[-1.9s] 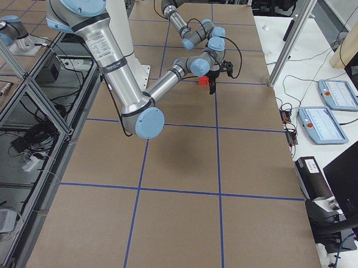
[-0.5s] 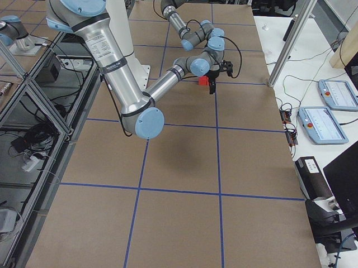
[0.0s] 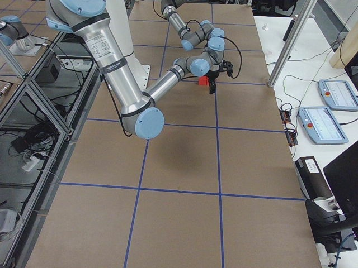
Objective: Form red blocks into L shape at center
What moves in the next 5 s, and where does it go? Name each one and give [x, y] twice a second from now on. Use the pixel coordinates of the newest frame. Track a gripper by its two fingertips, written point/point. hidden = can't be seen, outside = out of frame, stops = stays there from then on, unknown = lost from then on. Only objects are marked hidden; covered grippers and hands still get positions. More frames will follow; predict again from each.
robot's left gripper: [205, 73]/[212, 73] [205, 73]/[212, 73] [203, 73]/[214, 72] [204, 71]/[215, 71] [208, 60]/[220, 62] [207, 41]/[214, 47] [206, 17]/[208, 23] outside/[205, 4] outside outside outside
robot's right gripper: [210, 82]/[211, 93] [210, 82]/[211, 93] [210, 82]/[211, 94] [211, 82]/[212, 94] [216, 86]/[217, 97] [224, 102]/[227, 114] [227, 133]/[231, 148] [225, 154]/[229, 172] [214, 163]/[217, 182] [204, 169]/[205, 189] [199, 168]/[200, 188]

